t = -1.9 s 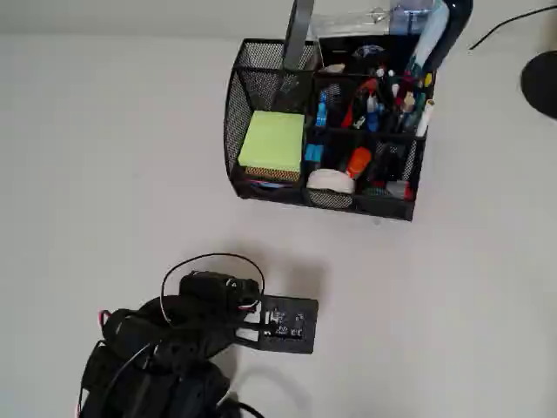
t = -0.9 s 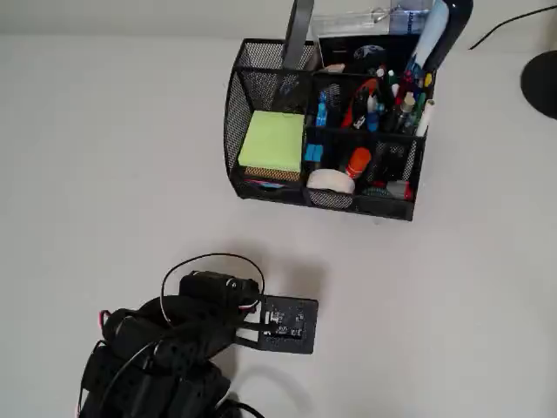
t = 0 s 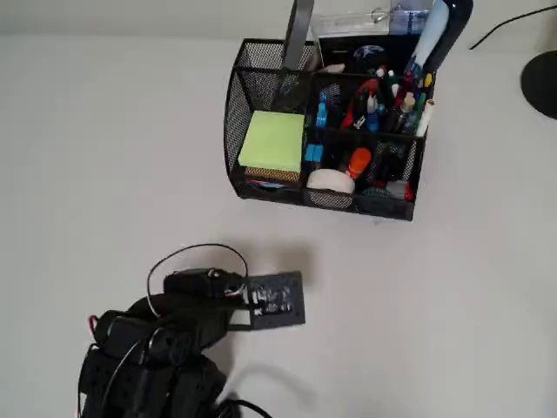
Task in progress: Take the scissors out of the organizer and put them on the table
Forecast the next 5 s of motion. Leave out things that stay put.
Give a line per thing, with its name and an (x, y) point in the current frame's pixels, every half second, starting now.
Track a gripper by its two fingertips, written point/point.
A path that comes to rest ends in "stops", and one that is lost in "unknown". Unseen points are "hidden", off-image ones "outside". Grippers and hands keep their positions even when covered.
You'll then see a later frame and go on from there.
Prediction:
gray-handled scissors: (294, 45) (294, 45) (294, 45) hidden hidden hidden hidden hidden (269, 226) (286, 239) (296, 245)
black robot gripper: (212, 278)/(225, 280) (212, 192)/(238, 213) (211, 80)/(253, 104) (229, 28)/(270, 47) (259, 22)/(287, 34) (290, 15)/(304, 20) (278, 89)/(292, 96) (265, 164)/(280, 172) (253, 239)/(268, 247) (272, 257)/(292, 270) (267, 272)/(286, 284)

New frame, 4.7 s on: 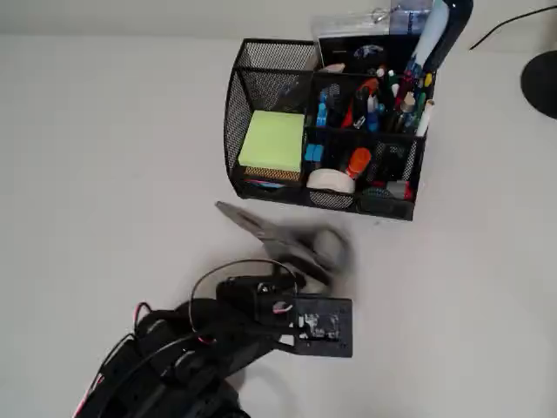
gray-handled scissors: (292, 244) (298, 246) (304, 249) stops
black robot gripper: (279, 264)/(301, 279) (259, 278)/(276, 287) (239, 292)/(251, 295) (228, 291)/(238, 295) stops

